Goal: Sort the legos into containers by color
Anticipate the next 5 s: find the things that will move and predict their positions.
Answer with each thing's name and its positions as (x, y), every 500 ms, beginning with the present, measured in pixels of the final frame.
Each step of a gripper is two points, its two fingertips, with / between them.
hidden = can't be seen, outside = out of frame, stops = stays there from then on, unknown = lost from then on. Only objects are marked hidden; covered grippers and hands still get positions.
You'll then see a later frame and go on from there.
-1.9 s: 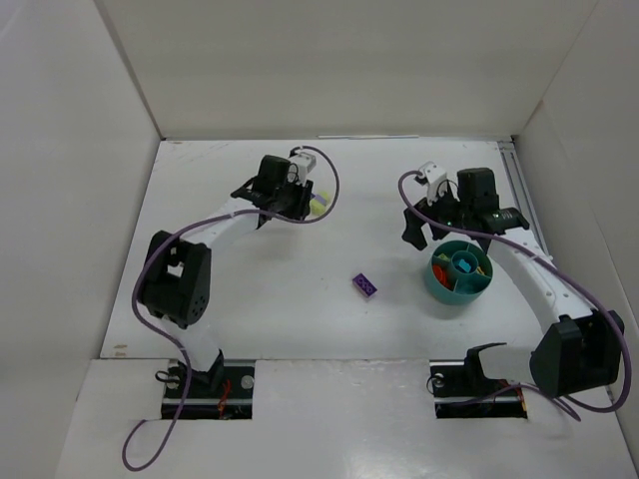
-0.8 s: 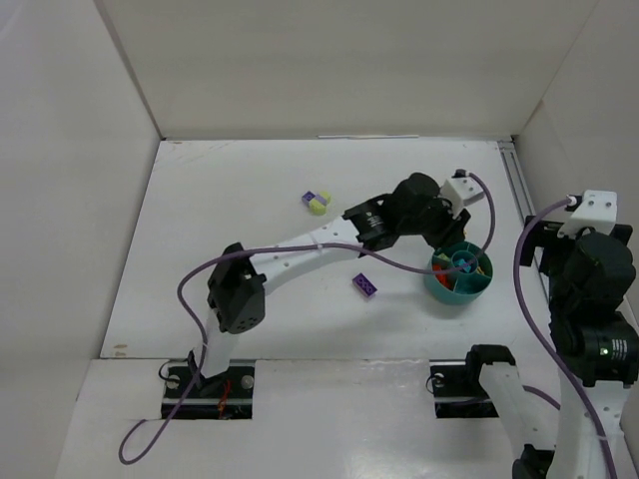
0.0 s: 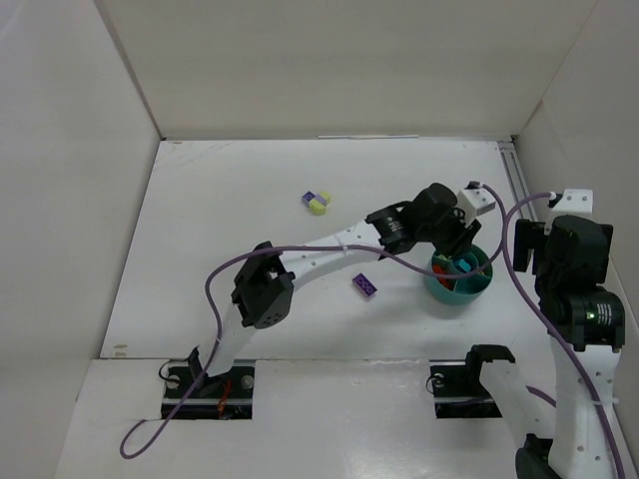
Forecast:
robot's left gripper: (464, 239)/(470, 248) (473, 238)/(479, 246) (485, 251)/(492, 261) (485, 242)/(500, 262) (458, 213)/(482, 242) (338, 201)/(371, 210) (293, 216)/(328, 214) (272, 236)/(306, 230) (269, 243)/(303, 236) stops
robot's right gripper: (534, 249)/(586, 254) (534, 250)/(586, 255) (528, 252)/(578, 255) (525, 253)/(576, 255) (520, 241)/(569, 242) (473, 249)/(510, 235) (429, 249)/(457, 225) (375, 270)/(392, 239) (358, 295)/(369, 267) (360, 288)/(365, 275) (371, 270)/(378, 260)

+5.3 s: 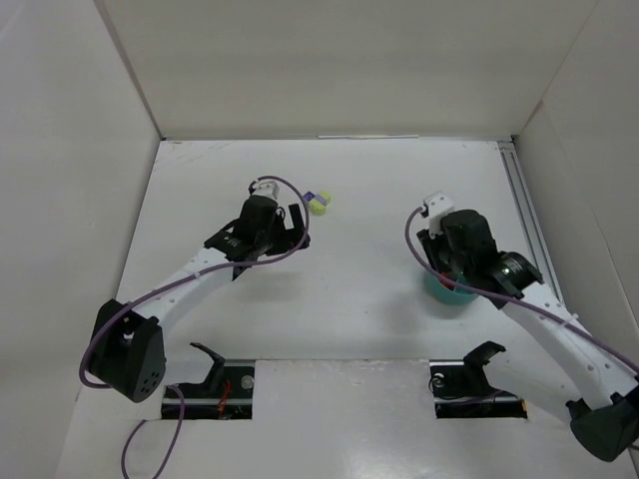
robot's left gripper: (276, 243)/(308, 238) (280, 240)/(313, 234) (280, 239)/(313, 234) (281, 235)/(313, 230) (282, 234)/(315, 228) (283, 233)/(316, 227) (283, 232)/(316, 226) (279, 229)/(312, 223) stops
robot's right gripper: (428, 252)/(440, 245) (464, 263)/(478, 259) (467, 263)/(481, 259) (468, 263)/(482, 259) (453, 280)/(465, 275) (451, 286)/(464, 282) (454, 280)/(468, 277) (453, 278)/(466, 275) (455, 277)/(468, 274) (459, 270)/(473, 268) (467, 271)/(481, 270)

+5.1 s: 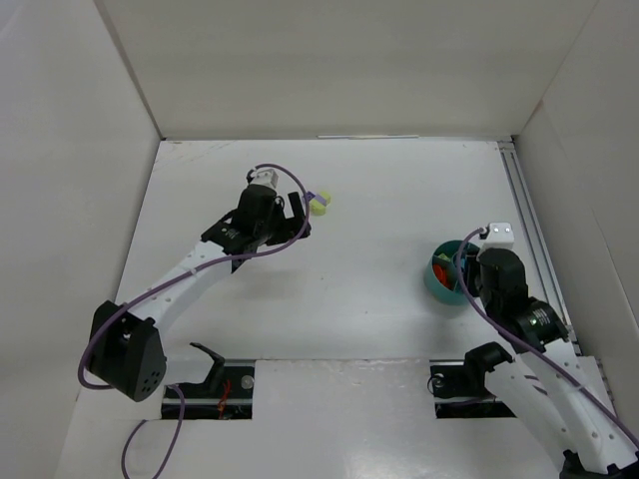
round teal divided container: (458, 272) (458, 272) (457, 270) (452, 263) stops
small purple lego brick: (309, 198) (309, 198) (309, 198) (309, 198) (309, 198) (309, 198) (309, 198) (309, 198) (309, 197) (308, 200) (293, 208)
robot's left gripper: (276, 232)/(309, 226) (275, 232)/(308, 226) (275, 233)/(308, 226) (275, 233)/(308, 226) (277, 233)/(310, 227) (279, 232)/(311, 226) (292, 194)/(321, 192) (287, 188)/(303, 185) (297, 196)/(308, 195) (306, 195)/(307, 195) (293, 205)/(295, 205)
robot's right gripper: (467, 269)/(482, 269) (462, 273)/(483, 273) (468, 280)/(479, 280) (466, 275)/(470, 275) (458, 271)/(458, 271) (457, 265)/(458, 264) (429, 242)/(462, 222) (429, 239)/(461, 219) (430, 239)/(463, 219) (432, 240)/(466, 222) (437, 241)/(472, 224)

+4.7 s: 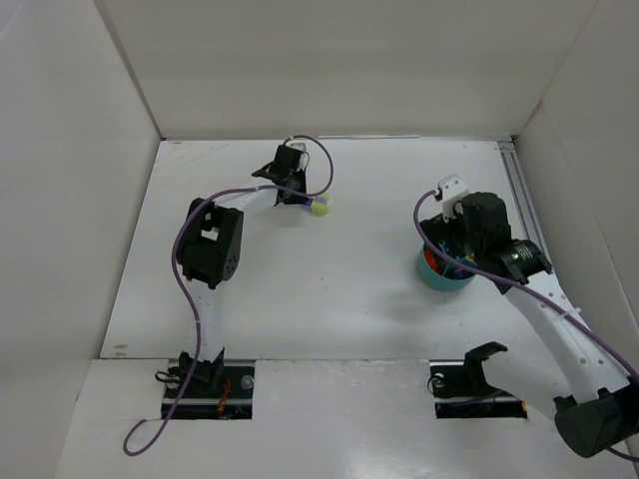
small purple lego brick: (307, 203) (283, 212) hidden (251, 227) (251, 227) (256, 230) hidden hidden hidden hidden hidden
robot's left gripper: (303, 200)/(304, 200) (291, 190)/(292, 190) (335, 198)/(337, 198) (231, 228)/(260, 216) (239, 227)/(259, 218) (247, 226)/(256, 222) (366, 224)/(376, 226) (463, 233)/(473, 239) (471, 246)/(479, 254) (473, 248)/(480, 257) (470, 244)/(482, 260)
robot's right gripper: (433, 242)/(467, 224) (443, 239)/(480, 225) (480, 233)/(524, 233) (455, 248)/(495, 240) (454, 247)/(493, 239) (460, 246)/(500, 239) (498, 246)/(545, 250) (518, 255)/(568, 264) (523, 257)/(573, 265) stops

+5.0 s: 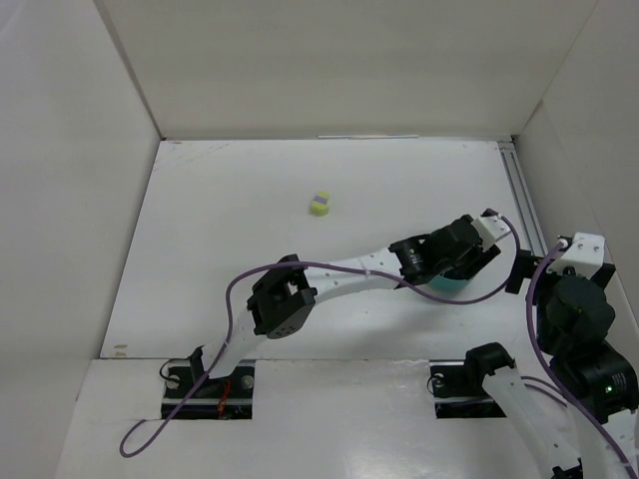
rounded lime green lego: (321, 204) (321, 204) hidden (321, 204) (321, 204) (321, 204) (321, 204) (321, 204) (321, 204) (323, 204) (332, 211)
robot's left gripper: (470, 244)/(482, 260) (437, 240)/(463, 268) (335, 219)/(369, 225) (271, 236)/(303, 228) (260, 241)/(292, 230) (249, 241)/(278, 227) (251, 245)/(280, 230) (250, 249)/(279, 234) stops
robot's right gripper: (524, 260)/(574, 268) (521, 260)/(571, 267) (478, 248)/(522, 239) (416, 241)/(446, 219) (375, 234)/(398, 207) (360, 229)/(379, 201) (334, 225)/(353, 199) (306, 194)/(333, 185) (310, 200)/(334, 197) (318, 201)/(331, 199) (324, 203)/(334, 199)

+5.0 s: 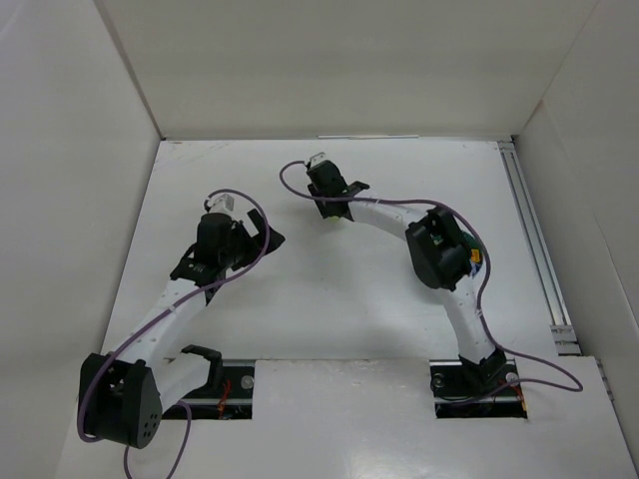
rounded lime green lego: (333, 213) (337, 231) (328, 238) (326, 244) (323, 247) (351, 238) (410, 222) hidden (438, 233) (438, 235) (437, 242)
robot's left gripper: (256, 251)/(283, 237) (287, 241)/(307, 234) (311, 243)/(327, 243) (319, 242)/(328, 242) (323, 241)/(327, 241) (320, 228)/(326, 228) (407, 207)/(415, 209) (443, 217)/(450, 221) (441, 228)/(449, 232) (441, 228)/(450, 232) (437, 225)/(458, 237)
robot's right gripper: (328, 207)/(337, 202) (334, 234)/(338, 222) (327, 246)/(329, 232) (326, 252)/(327, 238) (327, 253)/(329, 238) (392, 227)/(400, 215) (502, 223)/(519, 220) (521, 236)/(539, 235) stops

